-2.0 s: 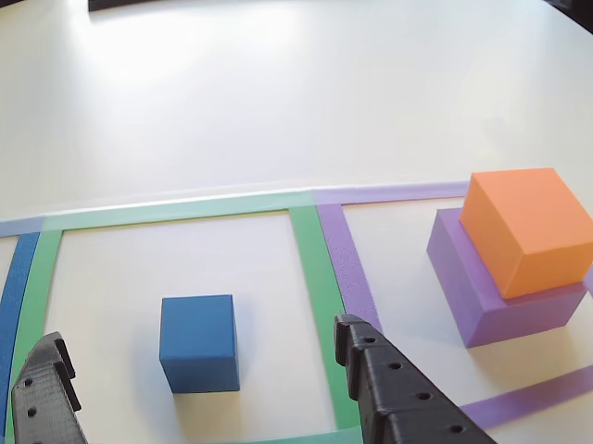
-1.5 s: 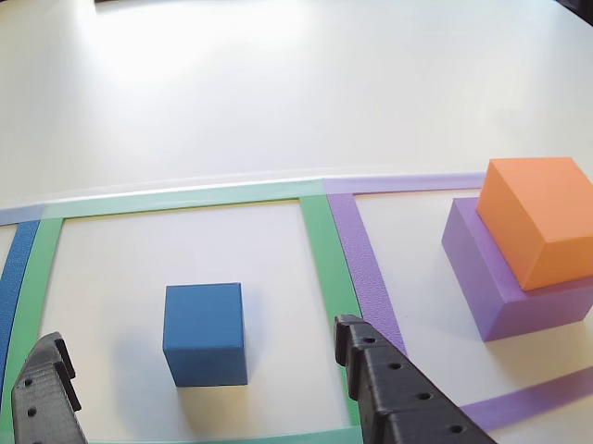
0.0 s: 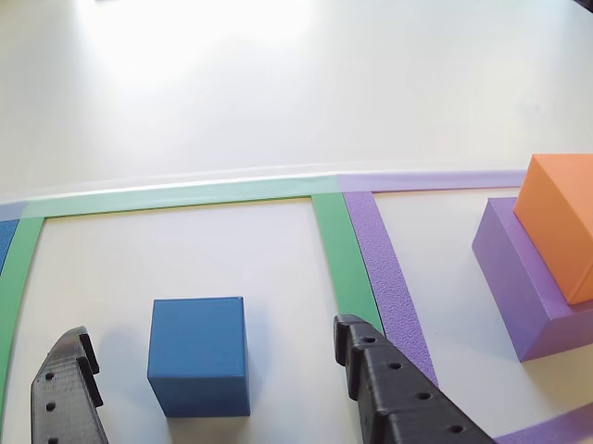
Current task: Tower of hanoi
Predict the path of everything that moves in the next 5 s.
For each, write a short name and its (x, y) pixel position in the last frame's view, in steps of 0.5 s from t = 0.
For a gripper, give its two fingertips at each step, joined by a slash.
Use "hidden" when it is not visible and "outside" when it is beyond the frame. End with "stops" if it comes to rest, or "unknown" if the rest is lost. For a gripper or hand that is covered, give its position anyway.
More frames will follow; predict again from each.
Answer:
small blue cube: (198, 356) (213, 363) (222, 361) (223, 356) (239, 354) (291, 371) stops
orange block: (578, 227) (585, 234) (589, 235) (590, 229) (590, 228) (591, 242) (591, 241) hidden hidden (591, 384) (573, 331)
black robot gripper: (81, 330)/(343, 319) (114, 325)/(343, 319) (126, 323)/(343, 319) (143, 321)/(343, 319) (184, 319)/(343, 319) (235, 319)/(343, 319) stops

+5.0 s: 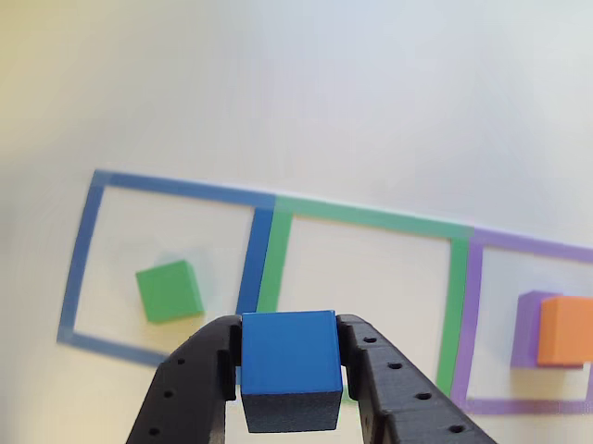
black robot gripper: (235, 319)/(343, 319) (235, 319)/(343, 319) (235, 319)/(343, 319) (235, 319)/(343, 319) (235, 319)/(343, 319) (235, 319)/(343, 319) (235, 319)/(343, 319) (235, 319)/(343, 319) (233, 319)/(343, 319) (117, 325)/(343, 319) (101, 327)/(343, 319)

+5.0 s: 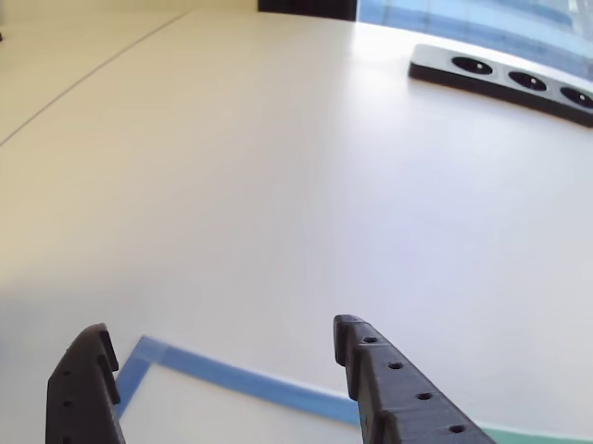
small blue cube: hidden hidden (68, 284) (6, 353) hidden hidden hidden hidden hidden hidden hidden
orange block: hidden (582, 442) (397, 218) (254, 212) (182, 198) (129, 276) (104, 327) (120, 325) (126, 320) (168, 345) (181, 355)
black robot gripper: (101, 327)/(343, 319) (284, 323)/(343, 319) (293, 324)/(343, 319) (293, 324)/(343, 319) (142, 322)/(343, 319) (18, 347)/(343, 319) (0, 361)/(343, 319) (0, 361)/(343, 319) (0, 365)/(343, 319) stops

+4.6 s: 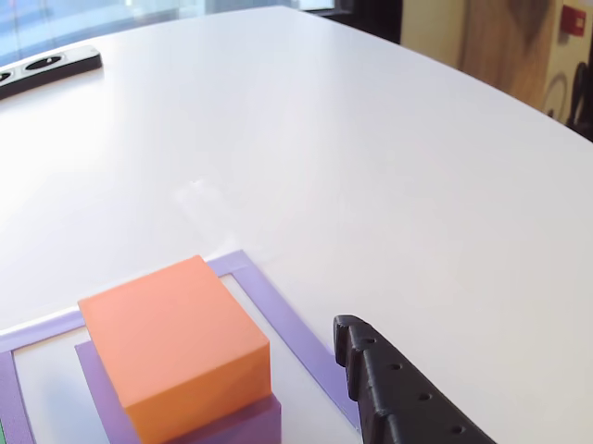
orange block: (176, 350) (183, 357) (190, 364) (214, 339) (231, 322) (235, 319) (236, 339) (245, 353) (246, 346) (250, 345) (252, 342)
black robot gripper: (0, 368)/(343, 319) (0, 368)/(343, 319) (0, 368)/(343, 319) (0, 368)/(343, 319) (1, 365)/(343, 319) (3, 358)/(343, 319) (2, 358)/(343, 319) (10, 354)/(343, 319) (62, 336)/(343, 319) (139, 322)/(343, 319) (146, 322)/(344, 319)

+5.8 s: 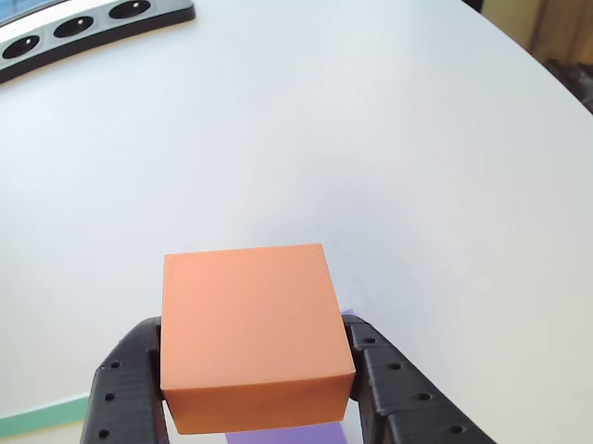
small blue cube: hidden hidden (39, 272) (2, 310) hidden hidden hidden hidden hidden hidden (1, 434)
orange block: (256, 339) (256, 339) (256, 339) (256, 339) (256, 339) (256, 339) (255, 339) (255, 340) (255, 342) (254, 410) (237, 441)
black robot gripper: (158, 321)/(346, 319) (158, 321)/(346, 319) (158, 321)/(346, 319) (158, 321)/(346, 319) (158, 321)/(346, 319) (157, 321)/(345, 319) (157, 321)/(345, 319) (156, 321)/(345, 319) (127, 323)/(344, 319) (103, 327)/(343, 319) (157, 321)/(343, 319)

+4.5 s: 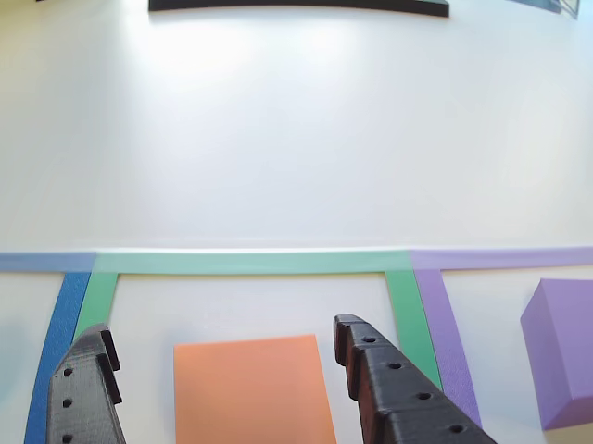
small blue cube: hidden (1, 434) (31, 322) (61, 210) (176, 89) (180, 194) (179, 296) (172, 363) (187, 342) (202, 320) (214, 303)
orange block: (254, 410) (237, 441) (229, 318) (221, 194) (350, 121) (385, 243) (415, 355) (437, 422) (480, 418) (522, 415) (556, 412)
black robot gripper: (103, 327)/(343, 319) (157, 321)/(343, 319) (225, 322)/(343, 319) (293, 324)/(343, 319) (293, 324)/(343, 319) (160, 330)/(343, 319) (58, 335)/(343, 319) (44, 338)/(343, 319) stops

